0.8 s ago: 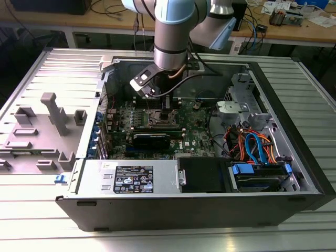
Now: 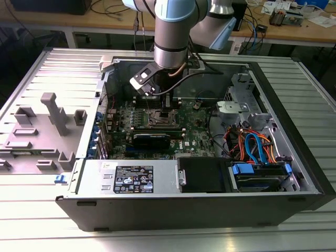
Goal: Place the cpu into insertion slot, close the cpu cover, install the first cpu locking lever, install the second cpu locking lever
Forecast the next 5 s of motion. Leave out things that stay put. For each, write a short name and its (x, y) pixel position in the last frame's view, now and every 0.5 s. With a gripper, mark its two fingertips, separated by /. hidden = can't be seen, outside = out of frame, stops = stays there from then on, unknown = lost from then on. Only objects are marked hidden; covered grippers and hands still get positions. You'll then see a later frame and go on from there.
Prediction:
gripper: (164, 116)/(164, 116) (164, 116)/(164, 116) (164, 115)/(164, 115) (164, 113)/(164, 113) (165, 110)/(164, 110) (165, 107)/(165, 107) (165, 105)/(165, 104) (165, 102)/(165, 102) stops

